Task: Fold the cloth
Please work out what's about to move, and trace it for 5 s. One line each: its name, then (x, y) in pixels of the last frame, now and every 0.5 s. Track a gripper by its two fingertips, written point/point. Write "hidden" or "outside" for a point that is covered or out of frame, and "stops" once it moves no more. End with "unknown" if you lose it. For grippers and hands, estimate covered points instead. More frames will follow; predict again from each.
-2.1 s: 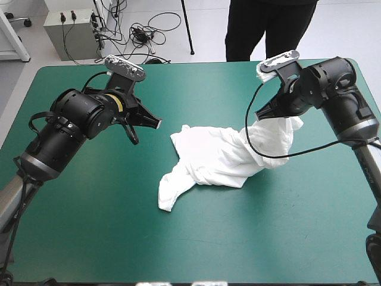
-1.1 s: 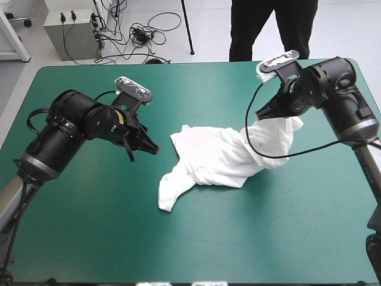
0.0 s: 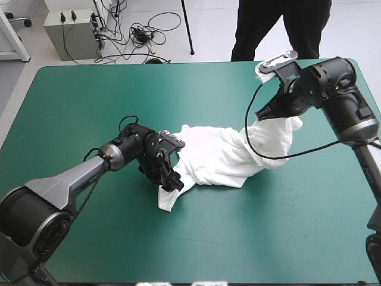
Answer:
white shirt: (227, 156) (226, 155) (224, 150) (219, 161) (214, 176) (209, 190) (207, 182) (204, 174) (205, 173) stops
left gripper: (163, 188)/(178, 178) (163, 176)/(166, 174) (154, 150)/(157, 147) (143, 152)/(146, 149) (133, 161)/(136, 158) (123, 169)/(126, 166) (128, 170)/(131, 167) (133, 170)/(136, 167) (121, 176)/(130, 167) (109, 182)/(124, 167) (117, 199)/(133, 184)
right gripper: (275, 116)/(273, 114) (274, 117)/(271, 114) (274, 117)/(271, 114) (278, 130)/(275, 127) (282, 147)/(280, 144) (286, 162)/(284, 159) (278, 157)/(276, 154) (272, 151)/(269, 148) (286, 152)/(280, 141) (300, 152)/(290, 133) (311, 183)/(302, 159)

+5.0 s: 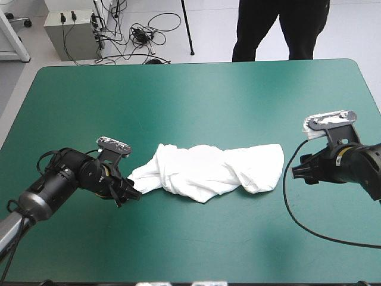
white shirt: (207, 172) (207, 172) (207, 172) (206, 172) (206, 172) (199, 123) (199, 97) (191, 132) (189, 197) (209, 209) (213, 186)
left gripper: (117, 199)/(132, 184) (124, 197)/(138, 185) (130, 191)/(133, 189) (131, 190)/(134, 188) (131, 190)/(134, 187) (98, 126)/(101, 122) (60, 92)/(62, 86) (58, 124)/(61, 119) (92, 175)/(95, 170) (116, 184)/(118, 181) (140, 161)/(142, 158)
right gripper: (311, 182)/(302, 159) (307, 192)/(297, 170) (285, 195)/(278, 176) (274, 186)/(269, 174) (263, 177)/(260, 171) (277, 96)/(276, 92) (304, 38)/(303, 32) (310, 88)/(309, 82) (293, 179)/(292, 174) (280, 174)/(278, 170) (259, 158)/(258, 155)

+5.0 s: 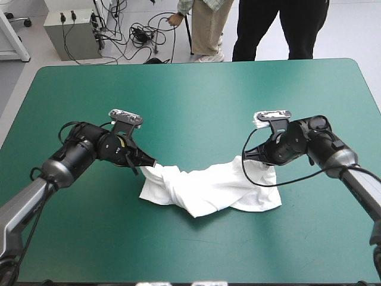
white shirt: (213, 187) (213, 175) (213, 171) (213, 171) (213, 171) (213, 171) (213, 171) (213, 171) (213, 171) (210, 162) (206, 150)
left gripper: (139, 162)/(142, 160) (146, 150)/(150, 146) (147, 154)/(155, 145) (138, 168)/(150, 157) (128, 182)/(144, 169) (136, 187)/(147, 178) (146, 190)/(152, 185) (147, 189)/(152, 185) (148, 188)/(151, 186) (139, 172)/(142, 170) (126, 152)/(129, 149)
right gripper: (260, 159)/(259, 156) (254, 143)/(252, 138) (264, 144)/(258, 130) (286, 151)/(278, 133) (308, 158)/(299, 135) (311, 174)/(301, 151) (305, 190)/(295, 169) (290, 190)/(282, 175) (275, 191)/(269, 182) (280, 164)/(277, 159) (293, 130)/(291, 126)

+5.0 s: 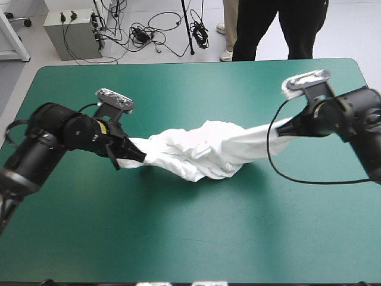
white shirt: (205, 149) (207, 163) (208, 178) (210, 192) (204, 191) (202, 188) stops
left gripper: (126, 150)/(129, 147) (111, 154)/(114, 150) (97, 157)/(100, 152) (84, 160)/(86, 155) (112, 167)/(115, 164) (124, 170)/(129, 164) (108, 163)/(121, 151) (110, 188)/(125, 171) (126, 192)/(139, 177) (133, 189)/(138, 182) (135, 187)/(138, 185)
right gripper: (294, 127)/(292, 124) (308, 133)/(308, 129) (323, 138)/(323, 133) (337, 144)/(338, 138) (299, 149)/(298, 145) (281, 145)/(276, 138) (292, 141)/(283, 123) (313, 174)/(304, 151) (312, 184)/(303, 161) (292, 191)/(283, 170) (275, 193)/(268, 176)

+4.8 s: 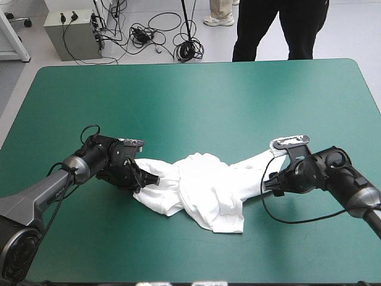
white shirt: (202, 185) (202, 185) (202, 184) (210, 168) (204, 126) (205, 132) (206, 171) (204, 189) (206, 172) (208, 156) (208, 153)
left gripper: (135, 187)/(138, 185) (135, 187)/(138, 185) (134, 186)/(137, 184) (122, 157)/(125, 153) (80, 107)/(82, 102) (63, 106)/(65, 101) (84, 147)/(86, 143) (116, 170)/(118, 166) (125, 150)/(127, 147) (134, 131)/(136, 128) (122, 136)/(133, 125)
right gripper: (279, 194)/(271, 176) (270, 192)/(264, 176) (267, 182)/(265, 178) (281, 146)/(279, 142) (313, 89)/(313, 84) (333, 94)/(334, 87) (319, 145)/(320, 140) (291, 173)/(290, 169) (285, 154)/(283, 150) (279, 134)/(277, 131) (285, 134)/(278, 121)

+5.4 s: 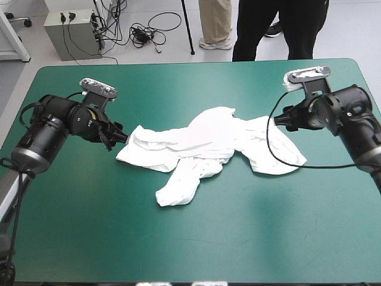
white shirt: (208, 150) (208, 150) (208, 150) (208, 150) (208, 150) (208, 150) (207, 149) (218, 121) (219, 120) (217, 130) (189, 153)
left gripper: (109, 140)/(122, 126) (115, 145)/(126, 134) (121, 150)/(129, 142) (127, 154)/(133, 150) (129, 154)/(132, 151) (128, 154)/(131, 151) (127, 153)/(130, 151) (111, 97)/(113, 94) outside outside outside
right gripper: (292, 129)/(285, 110) (297, 144)/(290, 123) (302, 158)/(295, 137) (307, 172)/(299, 150) (286, 171)/(281, 153) (280, 167)/(277, 155) (279, 159)/(277, 155) (302, 77)/(301, 74) outside outside outside

